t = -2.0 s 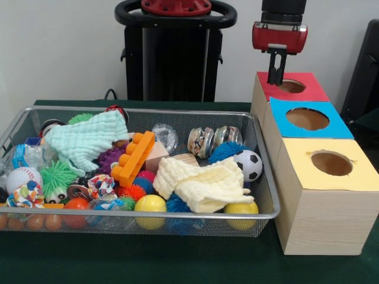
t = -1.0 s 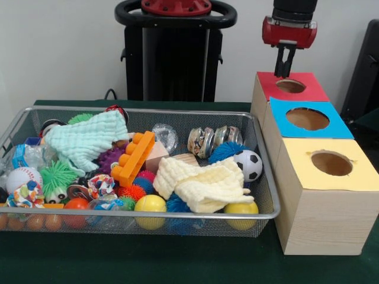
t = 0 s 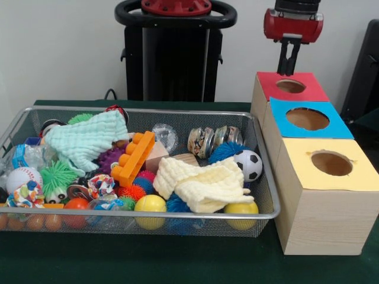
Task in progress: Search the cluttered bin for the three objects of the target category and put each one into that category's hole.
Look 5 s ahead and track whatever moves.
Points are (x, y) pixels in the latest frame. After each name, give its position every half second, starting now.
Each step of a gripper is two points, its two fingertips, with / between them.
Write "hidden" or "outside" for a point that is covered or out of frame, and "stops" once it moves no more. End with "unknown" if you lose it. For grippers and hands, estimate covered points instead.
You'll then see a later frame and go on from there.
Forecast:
gripper: (284, 73)/(284, 73) (267, 76)/(267, 76) (240, 83)/(240, 83) (196, 94)/(196, 94) (177, 110)/(177, 110) (168, 114)/(168, 114) (143, 115)/(143, 115) (111, 118)/(111, 118) (107, 132)/(107, 132) (110, 144)/(110, 144) (114, 158)/(114, 158)

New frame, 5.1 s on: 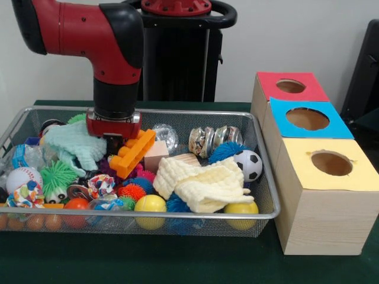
mint green cloth: (78, 144) (72, 144) (64, 142) (53, 138) (51, 137) (50, 136) (56, 136) (60, 135) (63, 134) stops
orange toy brick: (133, 153) (131, 153) (137, 154) (140, 156) stops
small orange basketball: hidden hidden (90, 136) (81, 134) (80, 132) (82, 129) (92, 126) (99, 126) (105, 128) (109, 130) (109, 130)
green spiky ball: (82, 127) (82, 127) hidden (92, 133) stops
brown plush monkey: hidden (120, 140) (118, 138) (118, 136) (118, 136) (119, 136) (120, 136) (124, 135) (127, 136) (130, 136) (134, 137)
crushed red can: hidden hidden (115, 118) (115, 117) (115, 117) (115, 117) (117, 119) (126, 119) (133, 121) (139, 124) (141, 124)
gripper: (114, 163)/(114, 163) (107, 160)/(107, 160) (82, 149)/(82, 149) (65, 142)/(65, 142) (61, 140)/(61, 140) (62, 134)/(62, 134) (76, 124)/(76, 124) (90, 120)/(90, 120) (106, 120)/(106, 120) (114, 123)/(114, 123) (130, 127)/(110, 125)

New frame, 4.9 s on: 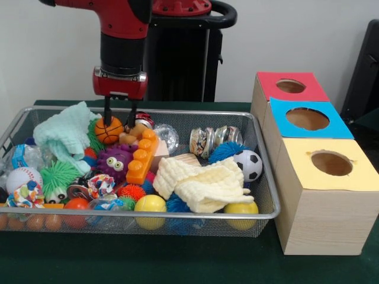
small orange basketball: (109, 130) (111, 131) (114, 130) (116, 130) (119, 133) (123, 132) (125, 132) (125, 132) (127, 132) (129, 132) (130, 132)
brown plush monkey: (133, 137) (138, 137) (140, 137) (142, 137) (150, 138) (162, 144) (163, 144) (163, 144) (167, 146) (175, 151) (178, 153)
crushed red can: (141, 124) (142, 125) (144, 126) (145, 126) (149, 127) (154, 127) stops
crushed clear plastic bottle: (165, 138) (165, 138) (166, 138) (168, 138) (172, 139) (181, 138) (182, 138) (181, 138) (182, 138) (184, 136) (184, 135)
wooden cube: (156, 156) (157, 156) (158, 156) (158, 156) (160, 158) (162, 160) (162, 160) (162, 160) (162, 160) hidden hidden
crushed silver patterned can: (216, 141) (216, 141) (216, 141) (216, 141) (216, 141) (219, 140) (219, 140) (219, 140) (220, 140) (222, 140) (223, 140)
gripper: (126, 126)/(113, 125) (136, 129)/(116, 128) (142, 127)/(123, 126) (148, 127)/(128, 126) (162, 132)/(143, 132) (175, 135)/(156, 136) (175, 138)/(157, 138) (174, 137)/(155, 137) (180, 139)/(162, 138) (192, 144)/(173, 144) (191, 147)/(172, 147)

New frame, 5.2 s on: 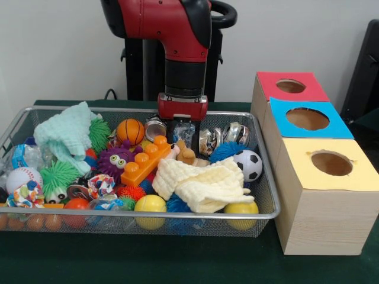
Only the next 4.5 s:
crushed red can: (156, 128) (156, 128) (155, 127) (155, 127) (155, 127) (155, 127) (155, 127) (154, 129) (153, 132) (152, 135)
gripper: (191, 147)/(172, 146) (194, 141)/(175, 140) (200, 136)/(180, 135) (207, 137)/(187, 136) (203, 137)/(184, 136) (196, 137)/(177, 135) (185, 139)/(166, 137) (181, 144)/(163, 142) (184, 147)/(165, 145) (177, 148)/(177, 148)

